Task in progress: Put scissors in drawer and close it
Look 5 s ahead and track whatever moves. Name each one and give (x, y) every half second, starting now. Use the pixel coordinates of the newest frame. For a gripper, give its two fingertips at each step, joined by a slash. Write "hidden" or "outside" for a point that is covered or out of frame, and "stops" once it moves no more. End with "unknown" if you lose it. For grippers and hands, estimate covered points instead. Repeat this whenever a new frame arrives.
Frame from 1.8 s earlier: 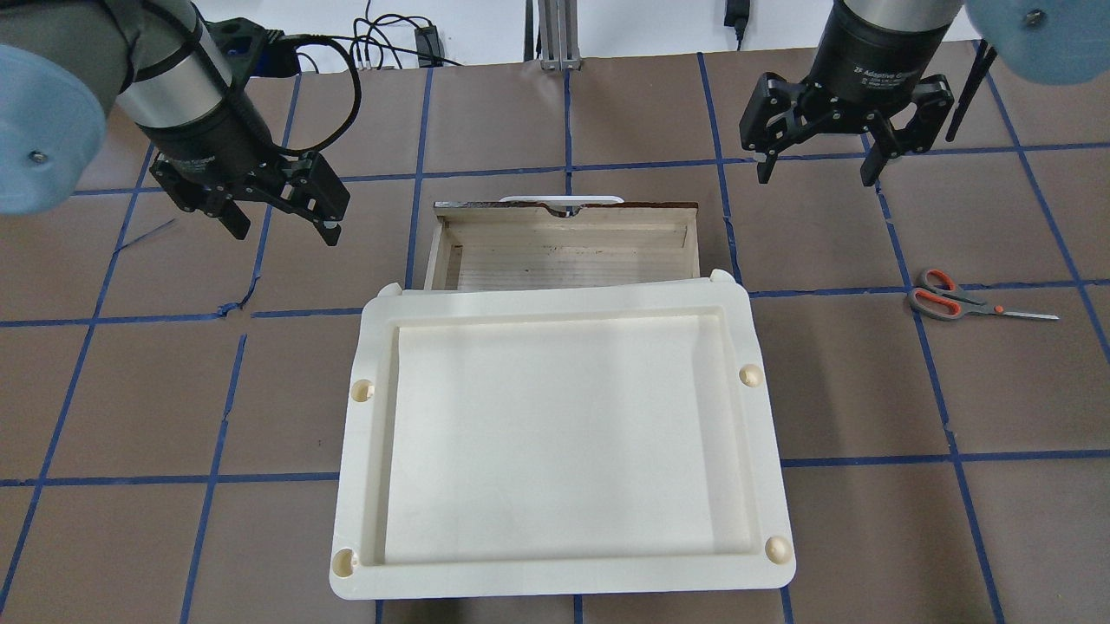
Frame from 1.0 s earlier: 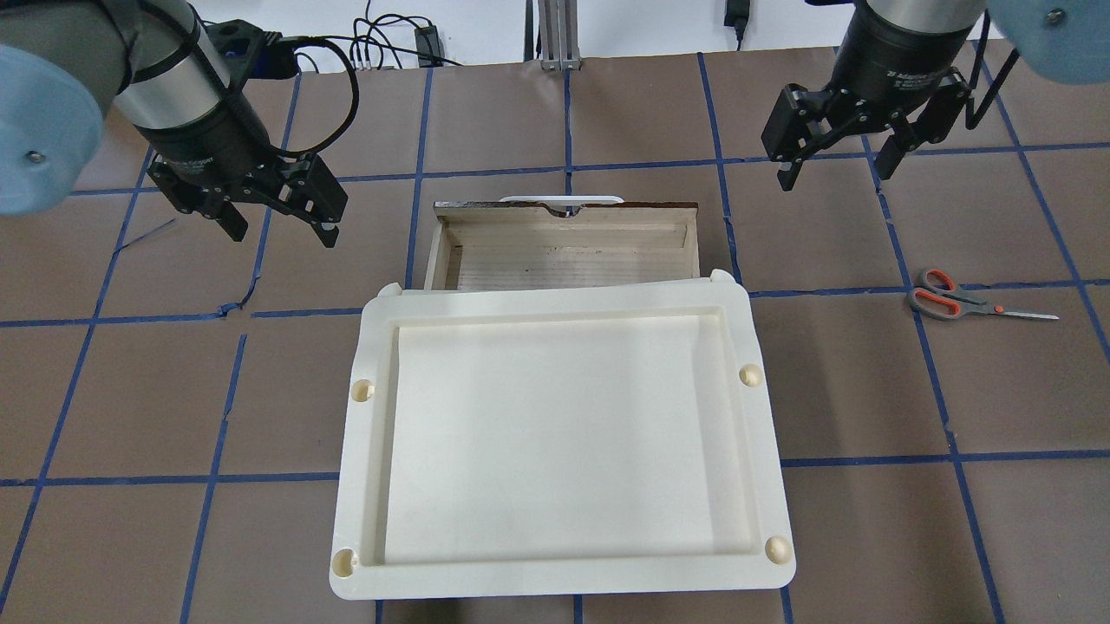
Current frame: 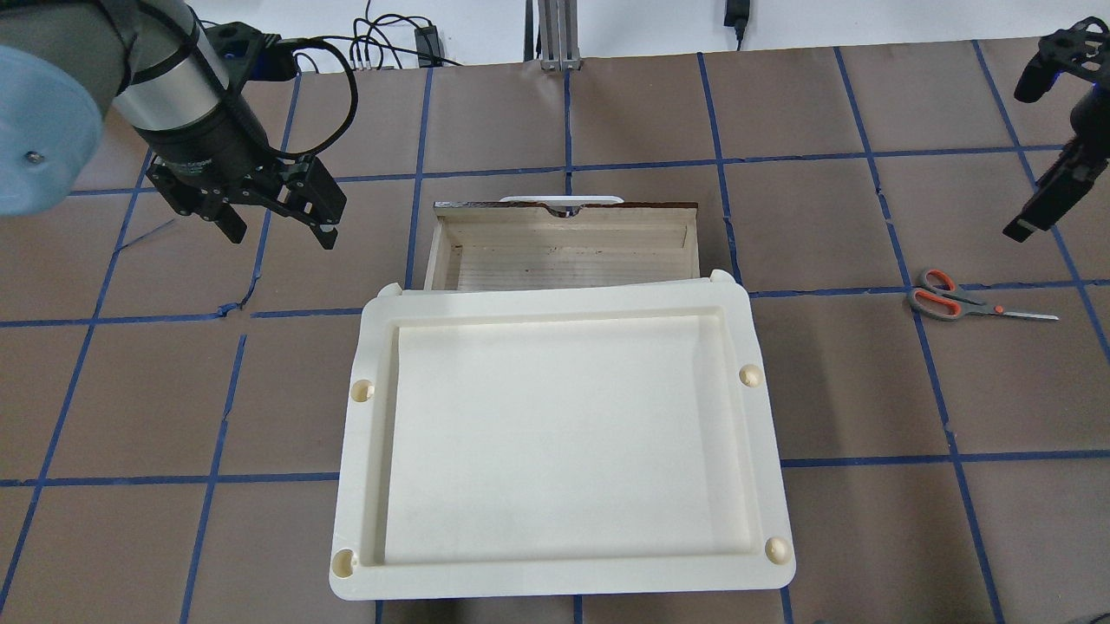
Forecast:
orange and grey scissors: (968, 302) (968, 302) (968, 302) (968, 302) (968, 302) (968, 302) (973, 295) (928, 257) (849, 201) (769, 145) (647, 182)
robot's right gripper: (1015, 232)/(1047, 187) (1036, 272)/(1041, 215) (1025, 309)/(1015, 251) (1003, 321)/(991, 263) (992, 323)/(982, 266) (987, 325)/(977, 272) (982, 309)/(979, 288) (1003, 270)/(1002, 250) (938, 195)/(941, 174) (785, 153)/(792, 131) (659, 199)/(665, 178)

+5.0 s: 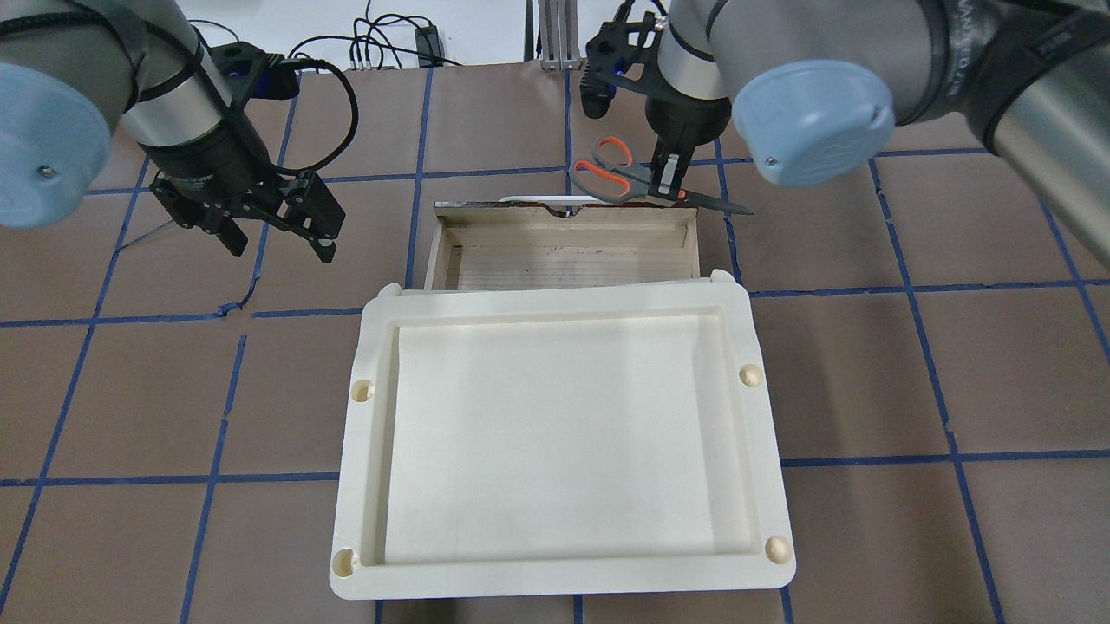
orange and grey scissors: (647, 182) (606, 199) (566, 216) (552, 234) (553, 248) (555, 257) (555, 261) (553, 267) stops
robot's left gripper: (246, 249)/(328, 254) (246, 248)/(327, 253) (246, 249)/(328, 254) (245, 249)/(327, 253) (246, 249)/(328, 252) (249, 250)/(331, 252) (249, 249)/(331, 252) (250, 249)/(332, 253) (249, 247)/(331, 249) (245, 233)/(328, 233) (255, 201)/(336, 200)
robot's right gripper: (659, 199)/(665, 178) (592, 222)/(595, 201) (577, 232)/(577, 211) (562, 250)/(562, 230) (564, 261)/(565, 241) (567, 274)/(569, 255) (565, 275)/(566, 256) (563, 277)/(564, 257) (560, 282)/(563, 245) (569, 237)/(574, 196) (700, 159)/(720, 111)

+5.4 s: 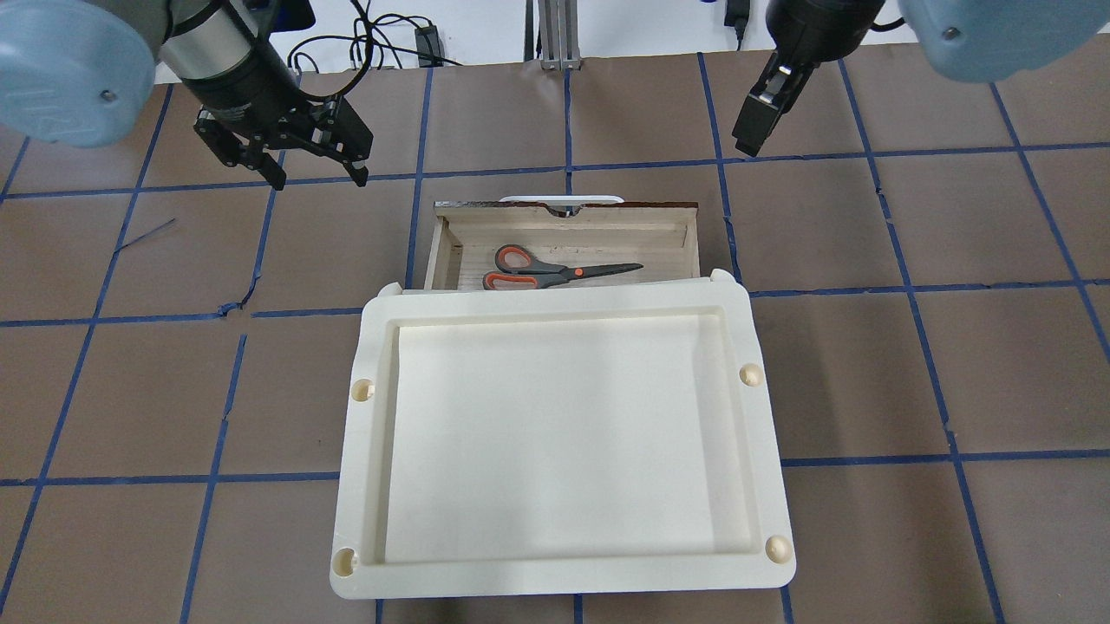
wooden drawer with white handle: (564, 253) (564, 253) (564, 253) (564, 253) (561, 256) (555, 265) (554, 281) (554, 300) (555, 320) stops
robot's left gripper: (310, 177)/(381, 169) (358, 186)/(422, 175) (389, 194)/(450, 180) (398, 202)/(457, 189) (399, 213)/(459, 199) (400, 223)/(461, 210) (396, 240)/(459, 226) (395, 262)/(460, 249) (390, 287)/(457, 273) (387, 300)/(455, 285) (387, 274)/(455, 260)
robot's right gripper: (755, 145)/(807, 104) (746, 150)/(830, 134) (758, 162)/(849, 159) (765, 166)/(857, 163) (774, 168)/(868, 163) stops

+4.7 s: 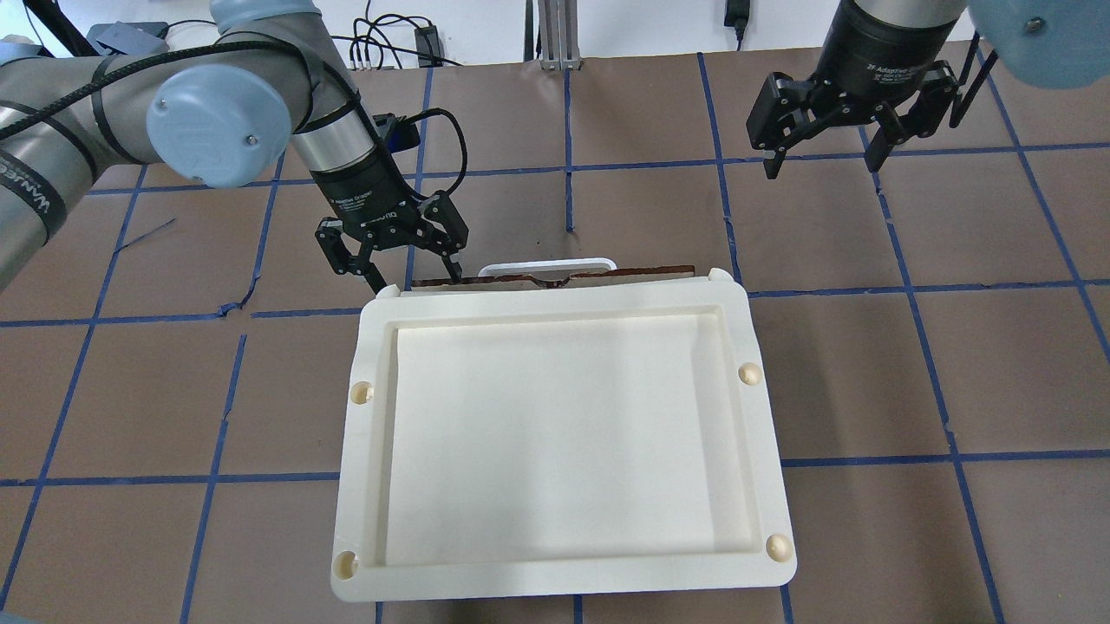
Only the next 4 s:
robot's left gripper: (386, 291)/(455, 275) (390, 270)/(457, 256) (393, 285)/(459, 271) (394, 298)/(460, 283) (393, 311)/(460, 296) (396, 322)/(464, 308) (389, 275)/(457, 262) (332, 206)/(408, 198) (250, 203)/(336, 198)

